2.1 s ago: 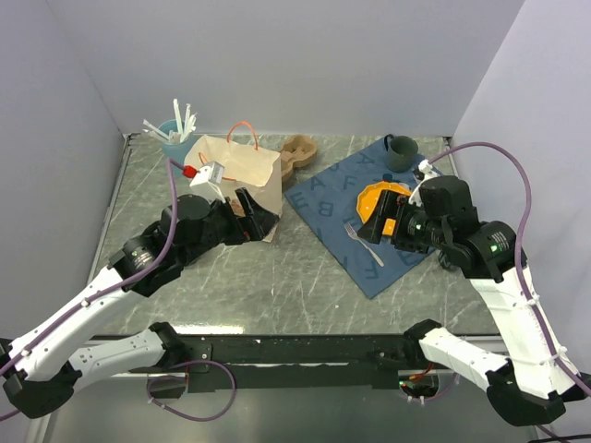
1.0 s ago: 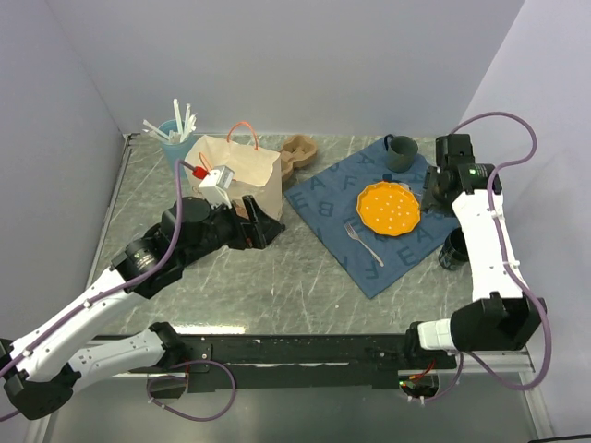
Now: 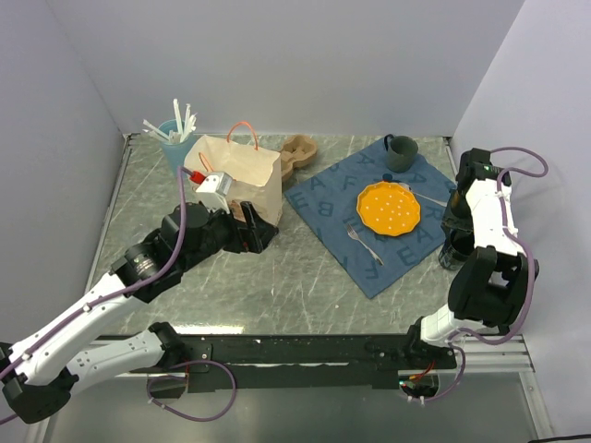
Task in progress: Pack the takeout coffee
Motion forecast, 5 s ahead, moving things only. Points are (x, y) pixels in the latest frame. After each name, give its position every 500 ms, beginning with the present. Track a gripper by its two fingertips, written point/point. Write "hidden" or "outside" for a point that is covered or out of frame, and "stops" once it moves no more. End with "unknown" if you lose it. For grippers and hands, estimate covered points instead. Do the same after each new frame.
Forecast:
black coffee cup: (456, 248) (456, 248) (456, 248) (456, 248) (458, 248) (462, 244) (468, 221) (431, 199) (336, 238) (298, 270) (297, 274)
robot's left gripper: (248, 225)/(276, 228) (247, 226)/(277, 229) (247, 226)/(277, 229) (247, 226)/(276, 229) (247, 225)/(277, 228) (247, 225)/(277, 228) (247, 225)/(276, 228) (236, 219)/(266, 220) (190, 203)/(221, 197) (177, 209)/(207, 200) (176, 211)/(207, 202)
robot's right gripper: (450, 237)/(456, 239) (449, 236)/(453, 237) (452, 237)/(453, 238) (452, 238)/(452, 238) (453, 237)/(453, 237) (459, 235)/(459, 235) (472, 216)/(472, 216) (425, 173)/(425, 173) (316, 242)/(316, 242) (288, 276)/(288, 276) (284, 284)/(289, 280)

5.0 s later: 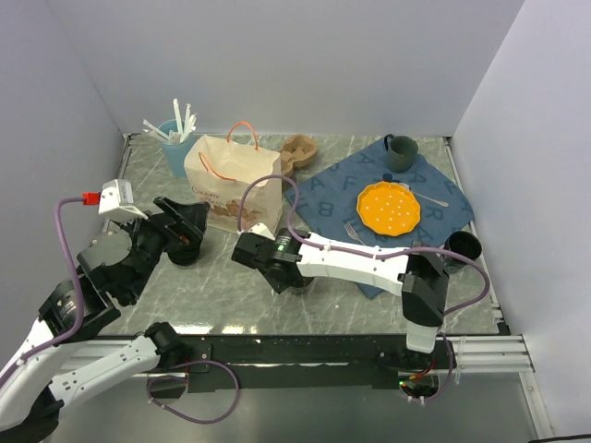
black cup lid: (184, 249) (184, 249) (184, 249) (184, 249) (184, 249) (184, 249) (184, 249) (184, 249) (185, 247) (187, 237) (208, 213)
robot's left gripper: (176, 211)/(207, 202) (189, 227)/(221, 214) (184, 239)/(201, 230) (188, 236)/(208, 234) (193, 234)/(209, 238) (192, 236)/(205, 241) (194, 236)/(203, 240) (196, 237)/(198, 238) (195, 227)/(198, 228) (193, 220)/(196, 220) (217, 218)/(219, 218)
robot's right gripper: (284, 284)/(289, 280) (302, 272)/(311, 267) (336, 266)/(345, 262) (351, 262)/(361, 257) (347, 253)/(357, 247) (348, 253)/(358, 248) (346, 253)/(356, 247) (344, 252)/(354, 246) (333, 250)/(357, 236) (320, 242)/(348, 226) (291, 251)/(310, 229)

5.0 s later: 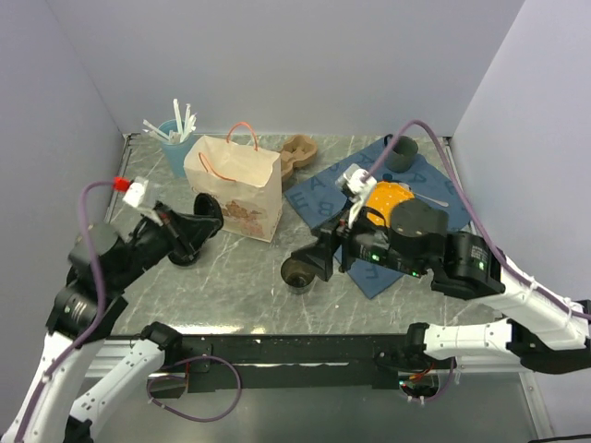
black cup lid: (208, 213) (218, 206) (217, 209) (216, 213) (217, 213) (218, 214) (233, 212) (275, 233) (303, 261) (301, 271) (298, 271)
robot's left gripper: (217, 218)/(219, 218) (216, 207)/(216, 208) (217, 211)/(216, 212) (212, 214)/(212, 215) (213, 213)/(212, 214) (210, 213)/(209, 214) (217, 211)/(212, 219) (243, 223)/(247, 218) (224, 247)/(240, 236) (215, 263)/(236, 250) (212, 266)/(234, 254)
robot's right gripper: (291, 251)/(310, 229) (262, 250)/(268, 228) (236, 246)/(240, 220) (223, 238)/(228, 218) (223, 237)/(227, 218) (223, 221)/(223, 221) (235, 220)/(235, 220) (298, 228)/(298, 228) (300, 261)/(300, 261) (292, 268)/(292, 268) (288, 268)/(288, 268)

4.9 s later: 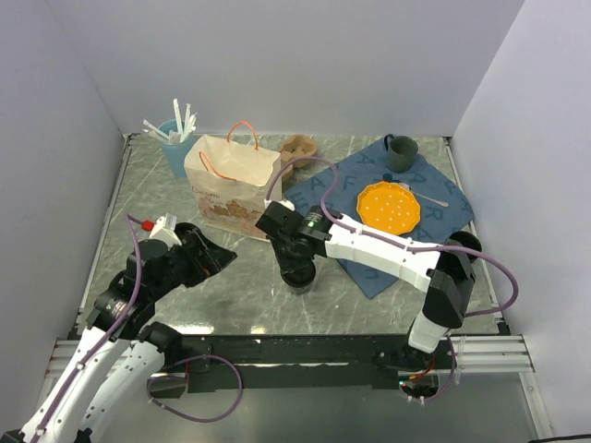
robot's left gripper: (213, 266)/(234, 254) (212, 265)/(235, 254) (211, 264)/(234, 253) (211, 263)/(234, 253) (211, 263)/(234, 254) (225, 264)/(247, 258) (248, 272)/(266, 268) (262, 267)/(277, 266) (267, 271)/(279, 270) stops
robot's right gripper: (288, 269)/(288, 269) (288, 269)/(288, 269) (286, 269)/(286, 269) (287, 270)/(288, 270) (285, 271)/(289, 270) (289, 265)/(304, 260) (309, 265)/(326, 262) (304, 269)/(319, 265) stops

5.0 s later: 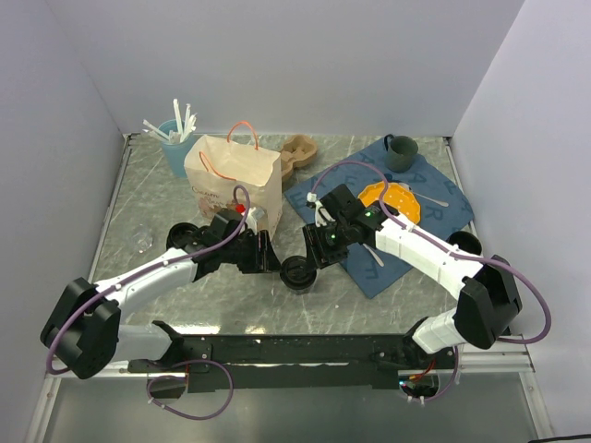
robot's left gripper: (271, 270)/(282, 269) (269, 269)/(281, 268) (268, 265)/(283, 264) (269, 265)/(286, 264) (272, 266)/(288, 266) (275, 270)/(292, 270) (280, 271)/(294, 271) (285, 268)/(297, 268) stops
robot's right gripper: (307, 269)/(319, 266) (306, 266)/(315, 263) (306, 265)/(314, 262) (304, 263)/(311, 261) (303, 260)/(309, 258) (301, 255)/(314, 252) (311, 260)/(321, 259) (314, 254)/(323, 253) (319, 253)/(326, 253) (317, 258)/(322, 258) (318, 260)/(319, 261)

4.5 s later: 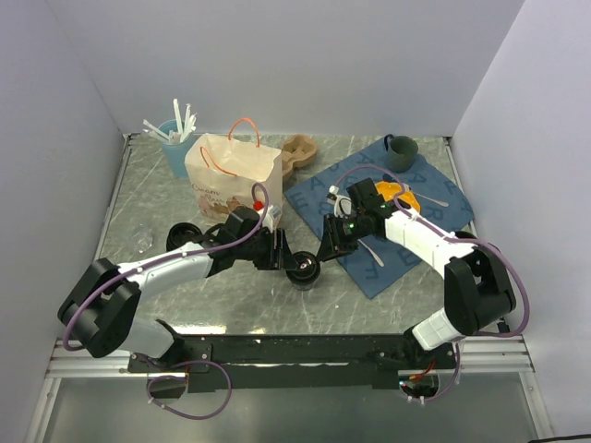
robot's right gripper: (317, 258)/(322, 258) (318, 260)/(319, 261) (322, 253)/(328, 254) (324, 268)/(329, 269) (324, 267)/(325, 268) (326, 264)/(331, 265) (323, 247)/(329, 248) (322, 256)/(326, 257) (322, 256)/(323, 257) (322, 256)/(324, 257) (326, 257)/(331, 259)

